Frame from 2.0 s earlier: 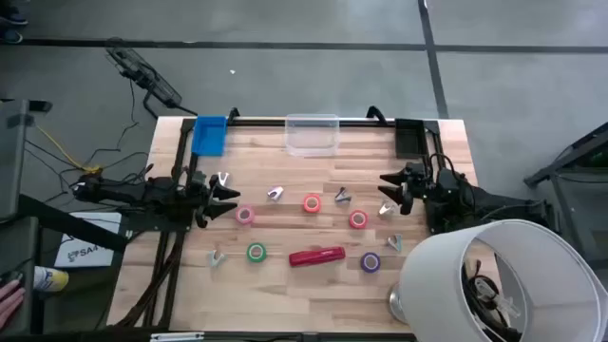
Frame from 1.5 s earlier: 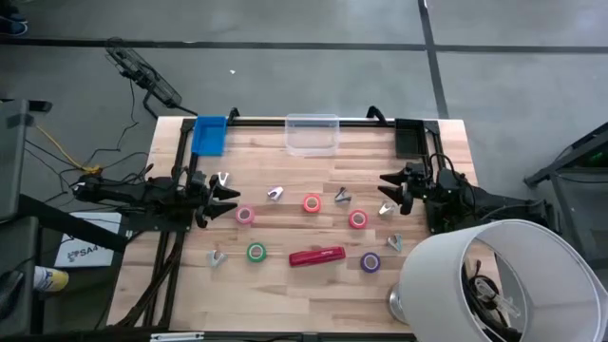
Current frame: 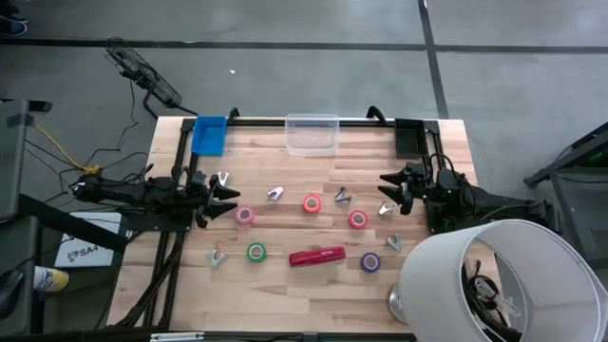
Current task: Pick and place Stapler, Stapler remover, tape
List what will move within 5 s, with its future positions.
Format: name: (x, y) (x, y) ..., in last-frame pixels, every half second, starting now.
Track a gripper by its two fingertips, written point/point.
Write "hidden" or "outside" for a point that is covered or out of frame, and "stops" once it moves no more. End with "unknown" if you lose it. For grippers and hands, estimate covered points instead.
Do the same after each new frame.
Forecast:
robot's right gripper: (377, 187)/(379, 177) (377, 187)/(379, 177) (377, 187)/(379, 177) (377, 187)/(379, 177) (377, 184)/(380, 174) (384, 166)/(390, 157) (381, 153)/(390, 146) (363, 154)/(372, 150) (367, 145)/(378, 142) (367, 151)/(379, 146) (353, 166)/(361, 157)

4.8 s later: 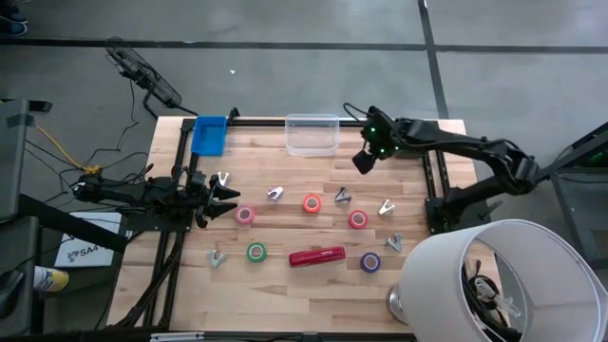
robot's right gripper: (357, 161)/(366, 153) (353, 167)/(358, 156) (349, 176)/(349, 162) (344, 184)/(342, 169) (345, 195)/(339, 178) (344, 198)/(338, 181) (343, 199)/(337, 182) (337, 199)/(334, 181) (342, 207)/(335, 189) stops

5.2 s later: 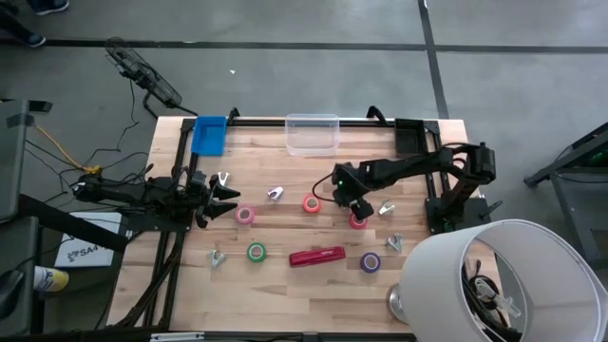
robot's right gripper: (347, 206)/(340, 190) (347, 204)/(343, 192) (346, 198)/(345, 193) (346, 176)/(348, 172) (355, 165)/(359, 164) (369, 162)/(374, 162) (392, 154)/(396, 155) (410, 149)/(414, 151) (411, 146)/(417, 149) (411, 149)/(419, 153) (407, 149)/(422, 156)

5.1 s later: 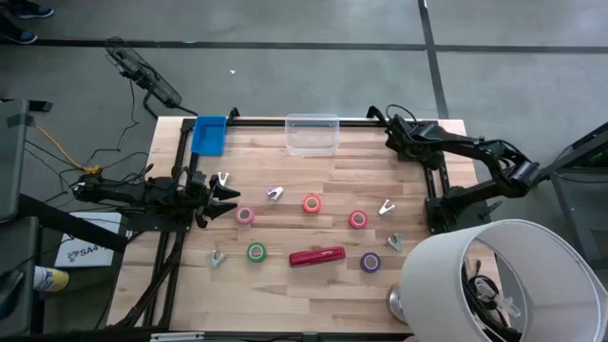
metal staple remover: (386, 208) (386, 208) (386, 208) hidden hidden hidden hidden hidden hidden hidden (372, 201)
robot's right gripper: (406, 148)/(421, 155) (399, 146)/(416, 149) (384, 158)/(400, 159) (373, 189)/(378, 175) (377, 207)/(368, 192) (377, 211)/(369, 196) (387, 215)/(375, 199) (393, 214)/(379, 201) (395, 210)/(383, 198) (393, 207)/(385, 200) (390, 203)/(388, 199)

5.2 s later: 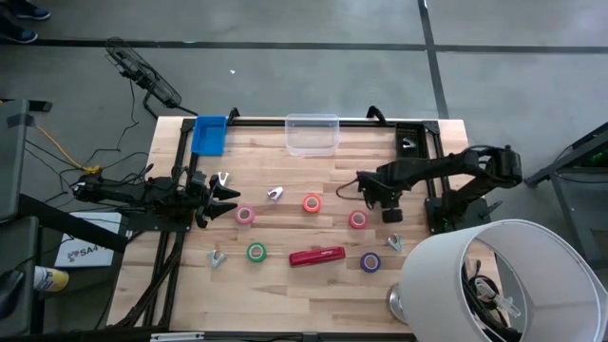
metal staple remover: (372, 201) (367, 180) hidden hidden hidden hidden hidden hidden hidden hidden (414, 149)
robot's right gripper: (387, 201)/(387, 196) (379, 192)/(383, 189) (384, 170)/(389, 170) (395, 153)/(400, 154) (407, 147)/(411, 148) (407, 148)/(416, 151) (405, 148)/(418, 153) (400, 150)/(414, 152) (383, 166)/(396, 165) (373, 185)/(386, 182) (370, 197)/(382, 194)

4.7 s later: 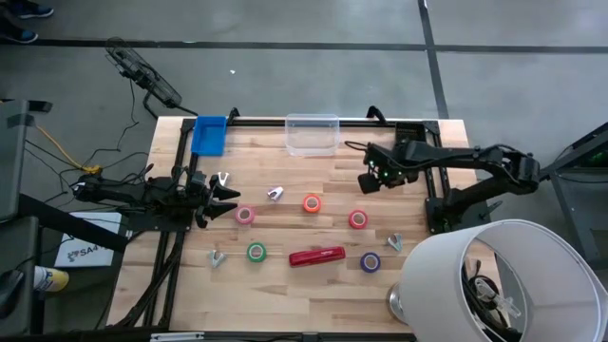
metal staple remover: (394, 242) (394, 242) (394, 242) (394, 242) (394, 242) (394, 242) (394, 242) (394, 242) (387, 234) (377, 219) hidden
robot's right gripper: (372, 188)/(384, 185) (373, 202)/(385, 198) (382, 223)/(394, 217) (386, 237)/(405, 229) (387, 247)/(404, 237) (383, 247)/(399, 236) (388, 246)/(400, 238) (390, 241)/(395, 237) (384, 234)/(389, 232) (369, 211)/(375, 210) (366, 186)/(371, 184)

